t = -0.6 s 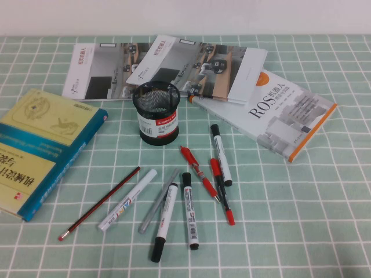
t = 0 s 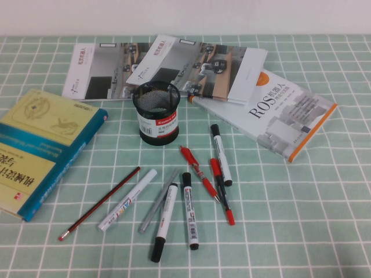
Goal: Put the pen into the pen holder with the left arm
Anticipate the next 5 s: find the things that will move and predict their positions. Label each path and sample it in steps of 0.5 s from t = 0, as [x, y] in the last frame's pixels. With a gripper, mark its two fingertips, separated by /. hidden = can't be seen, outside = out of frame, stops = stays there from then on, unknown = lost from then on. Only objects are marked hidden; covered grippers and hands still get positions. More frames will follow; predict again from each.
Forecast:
red and black pencil: [99, 203] [99, 203] [99, 203] [99, 203] [99, 203] [99, 203] [99, 203] [99, 203] [97, 203] [103, 103] [100, 87]
robot's left gripper: outside outside outside [3, 191]/[3, 191] [85, 192]/[85, 192] [96, 188]/[96, 188] [96, 191]/[107, 201] [99, 195]/[105, 202] [102, 198]/[103, 199] [102, 100]/[103, 101] [90, 71]/[91, 72]

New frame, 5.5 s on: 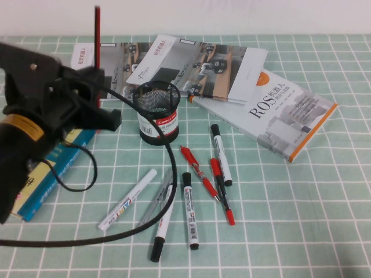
red and black pencil: [97, 72] [140, 46] [141, 72] [152, 89] [171, 101] [172, 96] stops
robot's left gripper: [98, 73]/[100, 73] [141, 50]/[143, 50] [142, 69]/[143, 69] [128, 75]/[145, 77] [89, 74]/[92, 74] outside outside outside outside outside outside

